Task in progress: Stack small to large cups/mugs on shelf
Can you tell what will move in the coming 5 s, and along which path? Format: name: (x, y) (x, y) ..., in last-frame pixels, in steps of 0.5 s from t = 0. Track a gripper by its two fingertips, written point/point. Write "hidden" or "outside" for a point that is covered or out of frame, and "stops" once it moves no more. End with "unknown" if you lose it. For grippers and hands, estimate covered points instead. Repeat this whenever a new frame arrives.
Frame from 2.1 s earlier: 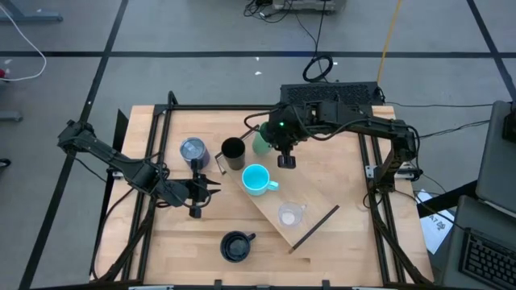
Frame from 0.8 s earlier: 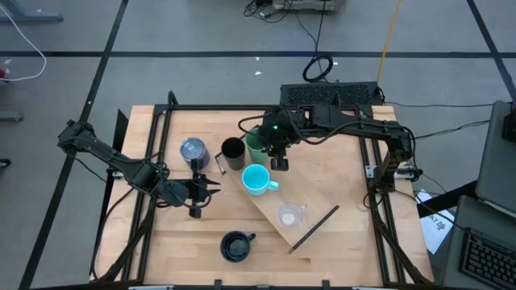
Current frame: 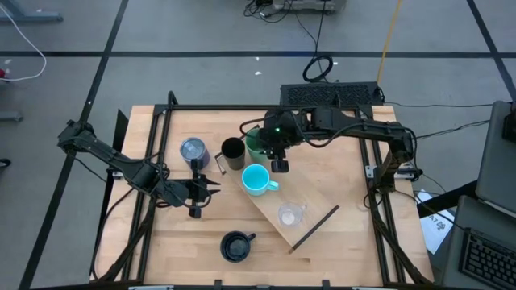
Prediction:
robot's left gripper: (220, 184)/(220, 190) (220, 184)/(220, 190) (221, 185)/(220, 190) (221, 185)/(221, 190) (221, 183)/(221, 188) (221, 183)/(221, 189) (216, 186)/(216, 192) (206, 184)/(206, 189) (201, 187)/(202, 192) (196, 184)/(198, 188) (184, 172)/(191, 180)
robot's right gripper: (261, 153)/(260, 145) (269, 155)/(268, 146) (275, 161)/(275, 154) (268, 161)/(268, 160) (265, 153)/(265, 153) (276, 146)/(276, 146) (291, 163)/(291, 163) (298, 161)/(298, 161) (302, 157)/(302, 157) stops

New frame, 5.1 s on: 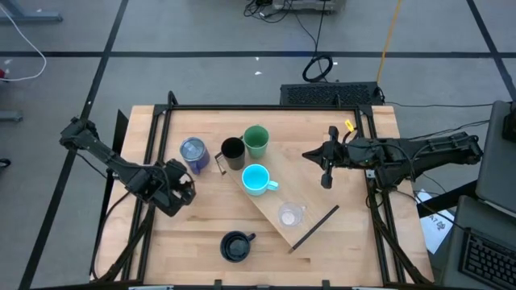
robot's left gripper: (185, 172)/(193, 181) (185, 168)/(199, 176) (185, 170)/(200, 176) (185, 167)/(200, 171) (182, 162)/(194, 166) (183, 166)/(195, 169) (180, 164)/(192, 167) (182, 170)/(194, 174) (178, 173)/(191, 181) (174, 167)/(192, 176) (180, 162)/(195, 167)

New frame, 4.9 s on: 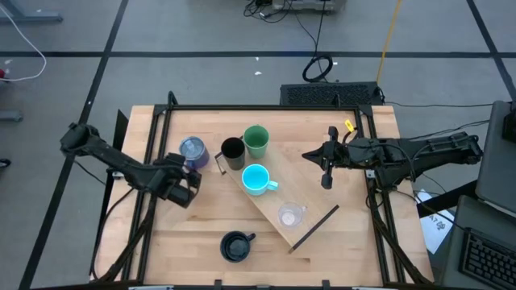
blue mug with clear lid: (194, 153) (194, 153) (195, 153) (195, 151) (192, 141) (196, 126) (200, 111) (223, 122) (261, 141) (281, 135) (283, 135)
robot's left gripper: (178, 162)/(194, 168) (182, 160)/(195, 164) (187, 161)/(192, 163) (186, 161)/(190, 163) (181, 151)/(185, 153) (179, 135)/(183, 137) (179, 116)/(184, 119) (208, 129)/(211, 135) (244, 148)/(247, 154) (266, 144)/(269, 150) (267, 143)/(271, 149)
robot's right gripper: (302, 156)/(302, 156) (302, 156)/(302, 156) (302, 155)/(302, 155) (302, 155)/(302, 155) (302, 154)/(302, 154) (300, 144)/(300, 144) (292, 155)/(292, 155) (284, 179)/(284, 179) (279, 195)/(282, 185) (275, 183)/(281, 174) (273, 169)/(279, 161)

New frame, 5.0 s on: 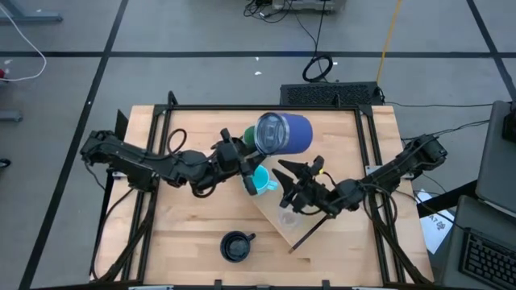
blue mug with clear lid: (283, 135) (283, 131) (289, 118) (291, 120) (293, 125) (298, 132) (306, 137) (310, 142) (306, 143) (302, 145) (298, 146)
robot's left gripper: (267, 143)/(271, 149) (268, 140)/(271, 146) (274, 130)/(277, 135) (277, 133)/(280, 138) (278, 135)/(281, 140) (279, 141)/(285, 155) (265, 149)/(271, 171) (247, 162)/(249, 181) (232, 158)/(235, 173) (227, 163)/(229, 178) (226, 164)/(229, 177)
robot's right gripper: (273, 169)/(279, 161) (273, 163)/(279, 156) (275, 153)/(282, 146) (277, 143)/(281, 139) (279, 141)/(279, 141) (281, 149)/(281, 149) (289, 157)/(289, 157) (299, 165)/(299, 165) (305, 176)/(305, 176) (308, 173)/(308, 173) (309, 169)/(309, 168)

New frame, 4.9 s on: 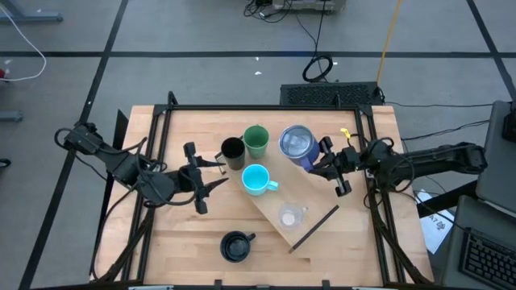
blue mug with clear lid: (299, 146) (295, 148) (292, 152) (288, 158) (286, 162) (285, 163) (285, 164) (288, 164) stops
robot's right gripper: (309, 169)/(309, 169) (306, 170)/(306, 170) (312, 166)/(312, 165) (305, 175)/(305, 175) (303, 177)/(303, 176) stops

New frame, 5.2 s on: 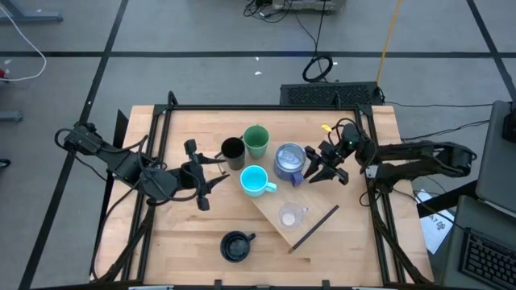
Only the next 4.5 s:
robot's left gripper: (227, 161)/(230, 174) (228, 163)/(230, 176) (228, 163)/(230, 176) (228, 162)/(230, 176) (228, 162)/(230, 176) (228, 162)/(230, 176) (226, 165)/(228, 178) (223, 184)/(224, 197) (222, 218)/(219, 230) (219, 235)/(213, 245)
robot's right gripper: (308, 180)/(304, 177) (318, 174)/(314, 171) (312, 158)/(312, 156) (306, 159)/(306, 157) (300, 162)/(300, 160) (295, 164)/(295, 162) (299, 159)/(299, 157) (304, 167)/(304, 165) (305, 171)/(305, 170) (306, 172)/(306, 170)

